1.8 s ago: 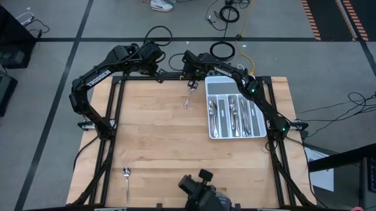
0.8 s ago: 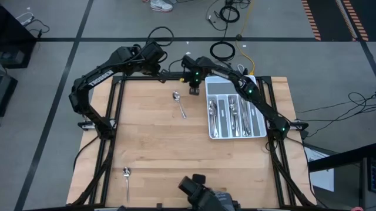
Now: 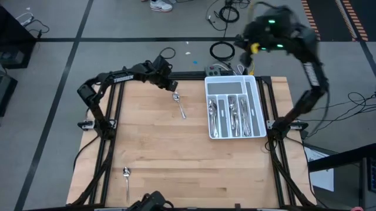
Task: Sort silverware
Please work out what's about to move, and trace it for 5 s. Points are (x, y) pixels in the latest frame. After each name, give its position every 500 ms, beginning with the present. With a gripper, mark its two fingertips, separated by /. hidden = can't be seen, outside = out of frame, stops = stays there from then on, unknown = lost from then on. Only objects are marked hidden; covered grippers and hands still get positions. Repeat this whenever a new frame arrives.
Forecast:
metal spoon: (179, 104) (179, 104) (181, 107) (189, 101) (203, 103) (213, 113) (214, 118) stops
robot's left gripper: (171, 87)/(173, 88) (169, 92)/(175, 94) (176, 97)/(179, 98) (184, 94)/(184, 94) (203, 89)/(203, 89) (214, 100)/(214, 100) (211, 104)/(211, 104) (209, 103)/(212, 104) (172, 107)/(176, 110) (136, 141)/(140, 143) (124, 155)/(129, 157)
robot's right gripper: (233, 45)/(233, 45) (253, 48)/(253, 48) (252, 51)/(252, 51) (254, 54)/(254, 54) (257, 56)/(257, 56) stops

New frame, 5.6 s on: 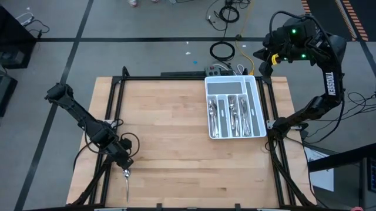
metal spoon: (127, 183) (127, 183) (131, 184) (142, 185) (170, 131) (197, 107) (207, 105) (211, 117) (213, 119) stops
robot's left gripper: (121, 163)/(124, 166) (124, 165)/(127, 168) (125, 169)/(126, 171) (135, 172)/(135, 172) (162, 131)/(162, 131) (183, 100)/(183, 100) (202, 90)/(202, 90) (206, 105)/(206, 105) (210, 105)/(210, 105) (211, 105)/(211, 105) (212, 102)/(213, 104)
robot's right gripper: (253, 55)/(253, 55) (252, 56)/(252, 56) (252, 56)/(252, 56) (253, 55)/(253, 55) (247, 51)/(247, 51) (242, 59)/(242, 59) (241, 66)/(241, 66) stops

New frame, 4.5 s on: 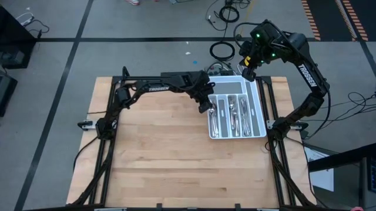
robot's left gripper: (211, 105)/(211, 105) (212, 102)/(213, 104) (210, 67)/(211, 70) (167, 62)/(168, 66) (143, 84)/(141, 88) (130, 115)/(126, 118) (136, 119)/(133, 122) (148, 119)/(147, 123) (150, 125)/(149, 129) (152, 124)/(151, 127) (152, 125)/(152, 128)
robot's right gripper: (240, 65)/(240, 65) (241, 65)/(241, 65) (272, 80)/(272, 80) (311, 99)/(311, 99) (298, 102)/(298, 102) (264, 110)/(264, 110) (245, 118)/(245, 118) (237, 122)/(237, 122) stops

